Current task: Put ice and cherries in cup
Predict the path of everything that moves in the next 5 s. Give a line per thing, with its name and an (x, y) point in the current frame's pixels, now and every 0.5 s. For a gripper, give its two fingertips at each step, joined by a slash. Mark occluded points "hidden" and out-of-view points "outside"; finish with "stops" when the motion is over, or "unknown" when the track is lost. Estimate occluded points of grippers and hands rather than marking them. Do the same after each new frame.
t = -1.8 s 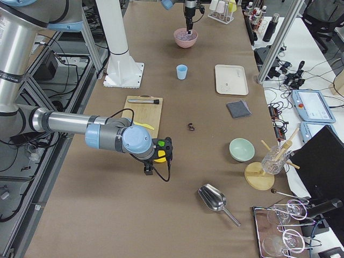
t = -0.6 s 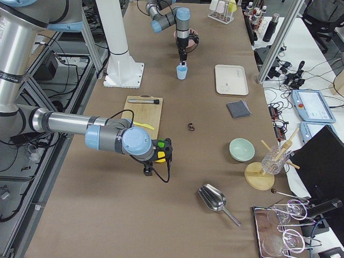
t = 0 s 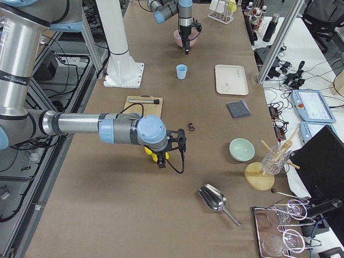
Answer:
dark cherries: (191, 127) (191, 127) (191, 127) (191, 127) (191, 127) (191, 127) (191, 127) (191, 125) (192, 114) (192, 103) (191, 75)
robot's left gripper: (183, 51)/(186, 56) (181, 35)/(183, 40) (181, 34)/(183, 39) (181, 35)/(183, 40) (181, 35)/(184, 40) (182, 33)/(185, 38) (183, 33)/(186, 38) (183, 33)/(186, 38) (183, 32)/(186, 38) (184, 28)/(188, 33) (189, 22)/(190, 28)
robot's right gripper: (162, 143)/(163, 162) (189, 120)/(191, 136) (192, 107)/(195, 118) (188, 112)/(190, 121) (191, 112)/(189, 120) (196, 117)/(191, 124) (196, 122)/(192, 128) (192, 126)/(189, 130) (189, 127)/(189, 127) (192, 106)/(191, 106) (194, 71)/(194, 71)

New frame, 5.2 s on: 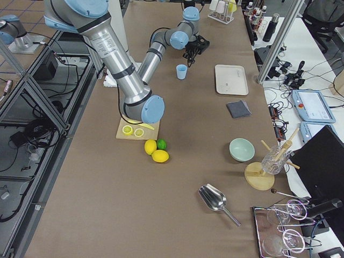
dark cherries: (191, 62) (183, 59) (183, 60) (183, 63) (183, 67) (182, 69) hidden hidden (182, 69) stops
robot's left gripper: (189, 22)/(190, 29) (190, 19)/(190, 26) (189, 19)/(190, 26) (189, 19)/(190, 25) (189, 19)/(190, 25) (191, 19)/(191, 25) (199, 4)/(198, 10) outside outside stops
robot's right gripper: (191, 62)/(191, 62) (182, 59)/(182, 59) (183, 61)/(183, 61) (184, 65)/(184, 66) (186, 65)/(184, 68) (190, 64)/(186, 69) (203, 86)/(200, 97) (191, 135)/(196, 151) (171, 156)/(175, 176) (168, 157)/(172, 177) (168, 158)/(171, 178)

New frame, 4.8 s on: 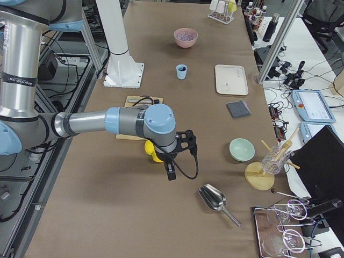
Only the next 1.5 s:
robot's right gripper: (168, 158)/(172, 178) (168, 159)/(171, 179) (167, 161)/(170, 181) (163, 165)/(166, 185)

